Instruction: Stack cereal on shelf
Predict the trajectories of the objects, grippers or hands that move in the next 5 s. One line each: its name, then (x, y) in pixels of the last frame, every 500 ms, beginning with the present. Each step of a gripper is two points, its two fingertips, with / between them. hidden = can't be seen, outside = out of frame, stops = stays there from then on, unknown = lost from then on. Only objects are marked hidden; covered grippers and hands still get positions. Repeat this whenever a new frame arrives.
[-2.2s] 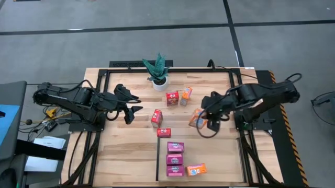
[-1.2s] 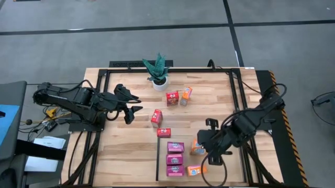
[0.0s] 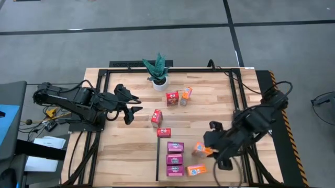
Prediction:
orange cereal box: (202, 150) (202, 150) (202, 150) (202, 150) (202, 150) (203, 150) (203, 154) (202, 154) (203, 152) (202, 156) (201, 158)
robot's right gripper: (208, 157)/(206, 147) (209, 136)/(210, 130) (206, 140)/(206, 138) (204, 145)/(204, 144) (206, 139)/(206, 138) (202, 140)/(202, 139) (201, 146)/(200, 145) (199, 150)/(199, 149) (203, 148)/(203, 148) (200, 152)/(200, 152) (201, 152)/(201, 151)

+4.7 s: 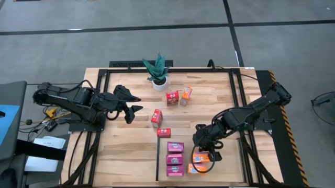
robot's right gripper: (200, 152)/(200, 152) (203, 153)/(203, 153) (203, 154)/(203, 153) (197, 154)/(197, 154) (196, 153)/(196, 152) (203, 150)/(203, 149) (209, 155)/(209, 154) (204, 153)/(204, 153) (209, 158)/(209, 158) (205, 155)/(205, 154) (206, 159)/(206, 158)

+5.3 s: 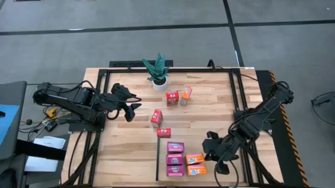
robot's right gripper: (205, 161)/(205, 160) (204, 153)/(204, 152) (202, 154)/(202, 153) (204, 150)/(204, 150) (200, 154)/(200, 154) (199, 151)/(199, 150) (203, 119)/(203, 116) (199, 106)/(194, 97) (191, 102)/(185, 93) (192, 102)/(186, 93) (190, 99)/(184, 90)

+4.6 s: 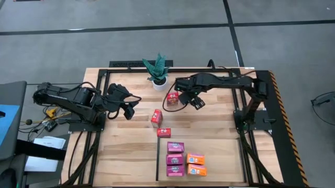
robot's right gripper: (192, 102)/(186, 93) (190, 99)/(184, 91) (189, 98)/(184, 90) (188, 98)/(183, 90) (189, 97)/(185, 89) (191, 95)/(187, 87) (192, 96)/(188, 86) (194, 98)/(190, 89) (194, 97)/(191, 90) (195, 96)/(193, 91) (199, 93)/(199, 88)

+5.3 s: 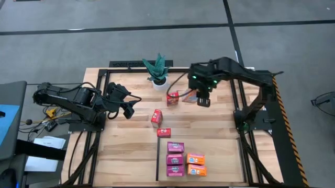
orange cereal box: (192, 95) (200, 118) (200, 142) (200, 144) (201, 146) (204, 148) (206, 148) (206, 148) (204, 148) (201, 149) (197, 149)
robot's right gripper: (197, 97)/(198, 92) (207, 124)/(209, 119) (207, 144)/(209, 139) (209, 147)/(209, 142) (207, 150)/(207, 141) (208, 152)/(208, 143) (211, 151)/(210, 142) (221, 146)/(222, 143) (216, 146)/(216, 144) (208, 146)/(208, 143) (205, 147)/(205, 144)

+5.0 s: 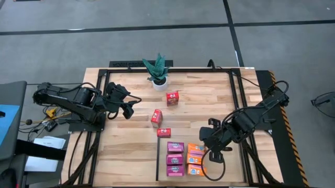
red cereal box: (172, 99) (172, 99) (172, 99) (172, 99) (172, 99) (172, 99) (172, 99) (173, 99) (175, 100) (191, 115) (212, 134)
robot's right gripper: (205, 147)/(205, 144) (202, 143)/(202, 141) (194, 138)/(194, 136) (185, 116)/(184, 109) (177, 108)/(176, 97) (174, 100)/(173, 88) (173, 103)/(171, 92) (174, 102)/(173, 95) (177, 102)/(176, 97) (191, 103)/(191, 97) (215, 125)/(216, 119)

